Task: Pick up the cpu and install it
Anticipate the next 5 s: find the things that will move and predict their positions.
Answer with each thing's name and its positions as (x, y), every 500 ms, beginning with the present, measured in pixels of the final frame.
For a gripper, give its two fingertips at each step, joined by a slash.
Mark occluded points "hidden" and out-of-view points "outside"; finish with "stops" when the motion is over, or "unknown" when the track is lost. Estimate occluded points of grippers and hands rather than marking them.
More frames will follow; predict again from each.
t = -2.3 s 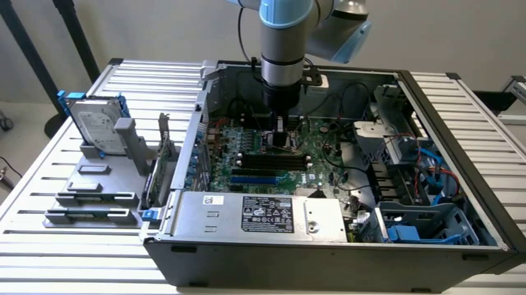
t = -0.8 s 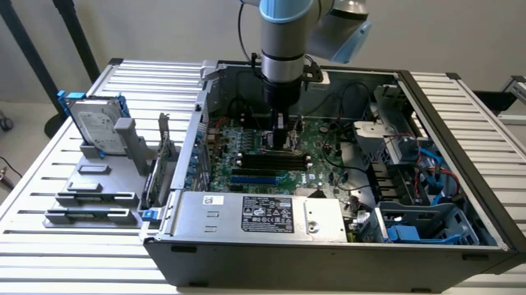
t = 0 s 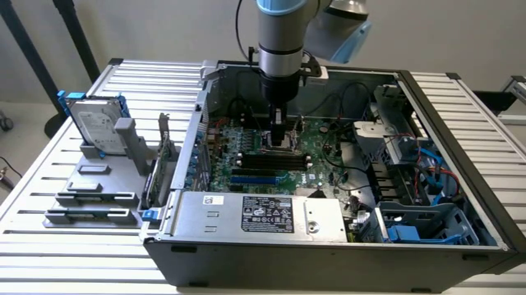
gripper: (277, 145)/(276, 128) (272, 142)/(272, 128) (268, 137)/(268, 131) (264, 133)/(264, 133) (264, 133)/(264, 133) (264, 133)/(264, 133) (264, 133)/(264, 133) (266, 132)/(266, 132) (271, 128)/(271, 128) (277, 123)/(277, 123) (288, 118)/(288, 118)

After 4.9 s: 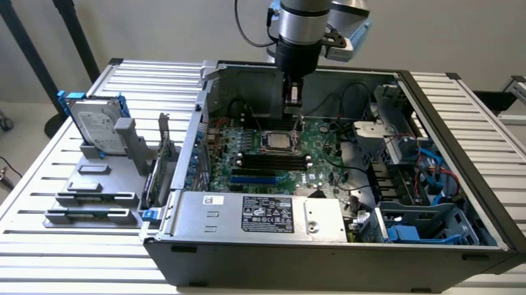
metal CPU socket load plate: (297, 134) (297, 134) (297, 134) (297, 134) (297, 134) (297, 134) (297, 134) (296, 133) (294, 132) (286, 136) (279, 140)
gripper: (286, 119)/(286, 119) (297, 114)/(297, 114) (308, 114)/(308, 114) (313, 117)/(313, 117) (312, 120)/(312, 120) (312, 123)/(312, 123) (311, 125)/(311, 125) (309, 124)/(309, 124) (302, 123)/(302, 123) (293, 123)/(293, 123) (284, 123)/(284, 123)

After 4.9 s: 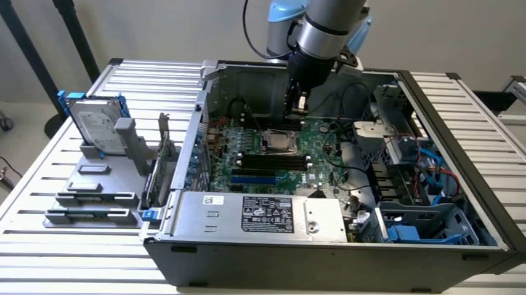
gripper: (286, 123)/(286, 122) (277, 124)/(277, 124) (271, 126)/(271, 126) (267, 129)/(267, 128) (266, 131)/(266, 131) (265, 134)/(265, 134) (265, 136)/(265, 136) stops

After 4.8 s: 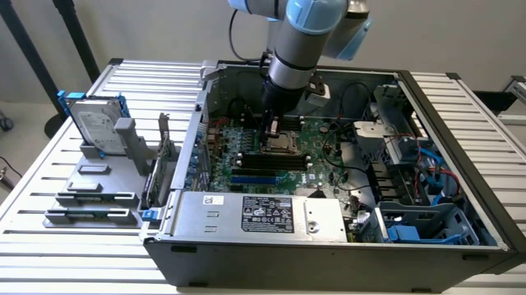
gripper: (263, 140)/(263, 140) (261, 137)/(261, 137) (256, 135)/(256, 135) (254, 135)/(254, 135) (254, 135)/(254, 135) (254, 135)/(254, 135) (253, 133)/(253, 133) (249, 131)/(249, 130) stops

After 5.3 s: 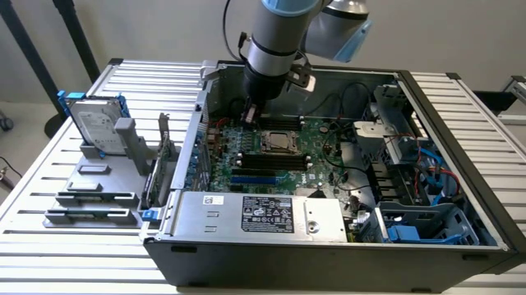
gripper: (250, 128)/(250, 128) (251, 127)/(251, 127) (251, 126)/(251, 126) (250, 122)/(250, 122) (244, 119)/(244, 119) (240, 117)/(240, 117) (241, 116)/(241, 116) (242, 113)/(242, 113) (243, 110)/(243, 110) stops

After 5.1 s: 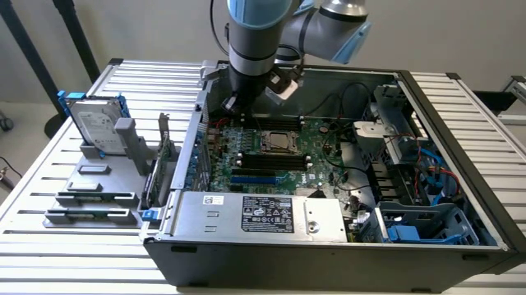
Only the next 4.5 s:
thin metal socket lever: (256, 119) (258, 118) (259, 118) (261, 117) (263, 117) (269, 120) (274, 121) stops
gripper: (246, 110)/(246, 110) (248, 110)/(248, 110) (250, 110)/(251, 110) (254, 111)/(254, 110) (258, 111)/(258, 111) (262, 113)/(262, 113) (263, 115)/(263, 115) (263, 119)/(263, 118) stops

